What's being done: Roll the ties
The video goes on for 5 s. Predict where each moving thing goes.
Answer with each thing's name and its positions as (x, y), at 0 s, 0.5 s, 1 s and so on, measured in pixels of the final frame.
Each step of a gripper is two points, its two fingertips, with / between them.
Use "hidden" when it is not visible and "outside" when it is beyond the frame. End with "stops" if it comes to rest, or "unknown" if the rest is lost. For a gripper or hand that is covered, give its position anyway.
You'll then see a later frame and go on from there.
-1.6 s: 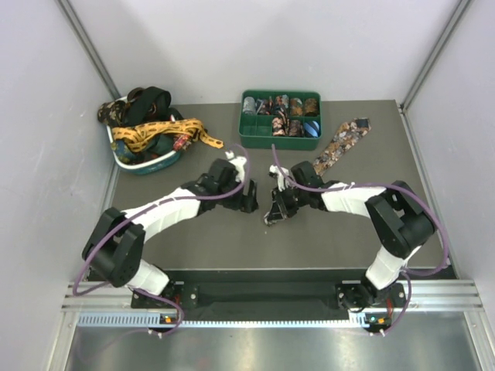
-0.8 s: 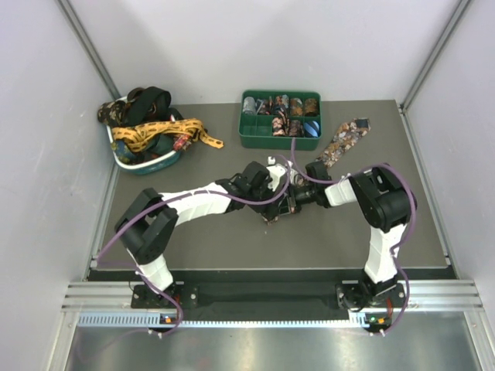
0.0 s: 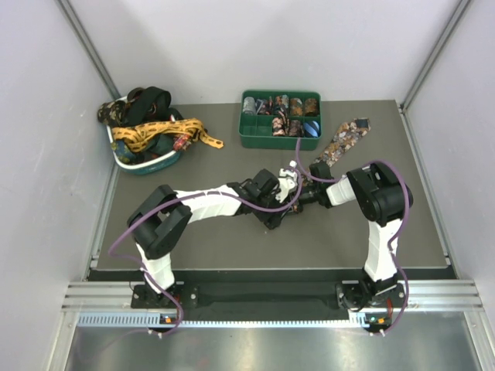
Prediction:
robot's left gripper: (267, 212)/(279, 225) (269, 211)/(276, 218) (269, 212)/(275, 217) (269, 212)/(274, 217) (270, 213)/(275, 217) (270, 214)/(274, 218) (269, 214)/(274, 218) (265, 219)/(270, 223) (264, 219)/(269, 223) (261, 217)/(272, 226) (247, 185)/(270, 195)
robot's right gripper: (272, 214)/(272, 214) (271, 213)/(272, 213) (271, 209)/(274, 209) (283, 205)/(288, 206) (296, 207)/(305, 204) (263, 240)/(272, 230) (253, 233)/(258, 220) (262, 225)/(266, 213) (265, 223)/(266, 215) (266, 220)/(266, 218) (267, 221)/(268, 219)

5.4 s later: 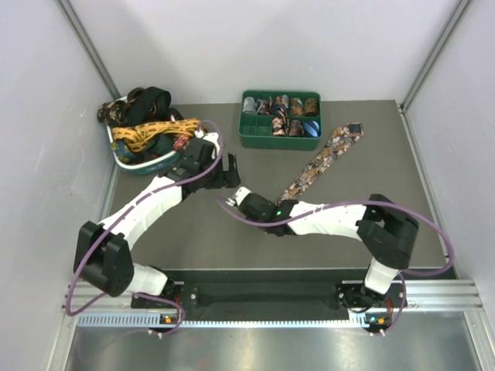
brown floral tie: (320, 163) (318, 164) (316, 164) (317, 164) (317, 164) (317, 164) (317, 163) (317, 163) (317, 164) (313, 164) (310, 165)
robot's left gripper: (215, 183)/(240, 182) (218, 194)/(241, 194) (241, 206)/(260, 213) (250, 203)/(265, 218) (258, 202)/(269, 217) (263, 207)/(268, 215) (262, 207)/(267, 214) (258, 204)/(268, 217) (260, 198)/(270, 211) (243, 190)/(258, 201) (227, 198)/(244, 205)
robot's right gripper: (267, 218)/(269, 216) (263, 214)/(265, 212) (262, 217)/(264, 216) (264, 214)/(265, 214) (262, 212)/(263, 212) (262, 210)/(263, 210) (262, 209)/(263, 209) (264, 208)/(265, 208) (265, 206)/(266, 206) (256, 212)/(257, 212) (253, 213)/(255, 212)

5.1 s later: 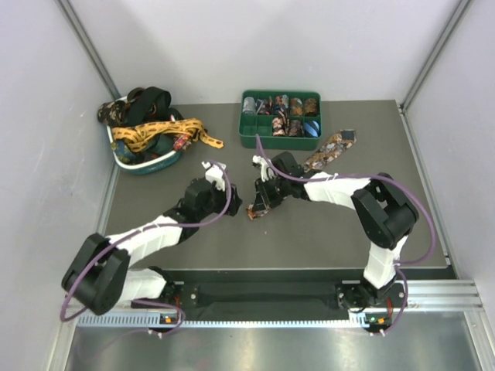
robot's left gripper: (226, 196)/(242, 201) (248, 197)/(259, 200) (257, 206)/(262, 207) (255, 205)/(262, 206) (236, 189)/(248, 190) (228, 196)/(242, 200) (241, 204)/(251, 216) (255, 203)/(263, 218) (255, 210)/(260, 220) stops

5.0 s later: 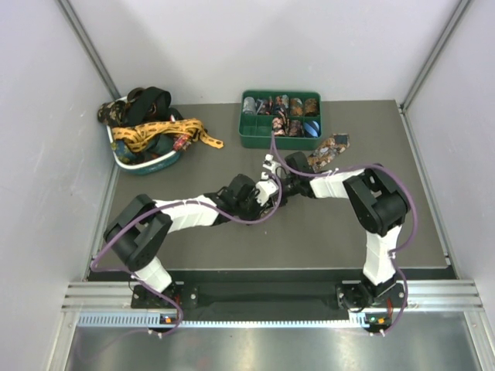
brown floral tie: (308, 169) (308, 168) (307, 167) (307, 167) (307, 167) (309, 166) (314, 163) (318, 162) stops
robot's left gripper: (255, 212)/(260, 218) (257, 211)/(262, 216) (259, 213)/(264, 218) (258, 215)/(262, 220) (255, 215)/(259, 220) (255, 215)/(259, 219) (264, 210)/(268, 214) (271, 205)/(275, 209) stops
robot's right gripper: (256, 211)/(257, 210) (259, 207)/(264, 207) (273, 197)/(280, 197) (287, 187)/(300, 190) (293, 181)/(302, 186) (301, 179)/(301, 179) (311, 175)/(312, 175) (325, 170)/(328, 172) (319, 170)/(333, 178) (289, 187)/(297, 189) (278, 204)/(284, 206)

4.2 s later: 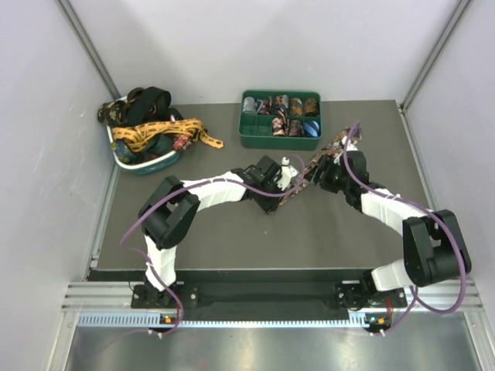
robot's left gripper: (270, 205)/(275, 210) (270, 205)/(274, 210) (268, 205)/(273, 210) (267, 205)/(272, 211) (266, 204)/(272, 212) (259, 194)/(275, 212) (241, 176)/(261, 194) (254, 185)/(270, 204) (256, 196)/(269, 214) (255, 195)/(270, 211) (255, 191)/(272, 207)
robot's right gripper: (305, 176)/(317, 181) (283, 195)/(290, 198) (277, 203)/(283, 206) (273, 195)/(279, 197) (272, 200)/(274, 201) (272, 199)/(273, 200) (271, 200)/(272, 201) (269, 198)/(271, 198) stops

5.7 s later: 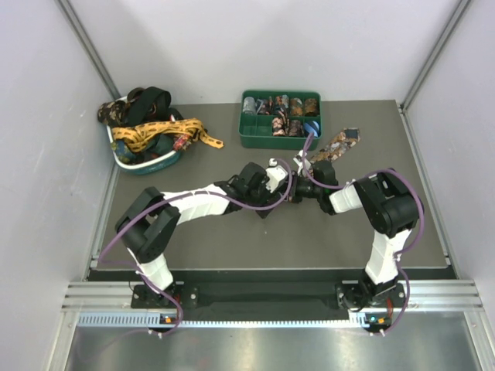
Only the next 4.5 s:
robot's left gripper: (257, 194)/(271, 209) (261, 197)/(271, 209) (263, 199)/(270, 207) stops
robot's right gripper: (269, 197)/(270, 197) (268, 197)/(270, 198) (268, 197)/(270, 198) (276, 195)/(281, 197) (295, 190)/(302, 191) (266, 226)/(275, 219) (240, 224)/(249, 211) (256, 215)/(261, 203) (260, 209)/(262, 198) (263, 205)/(264, 200)

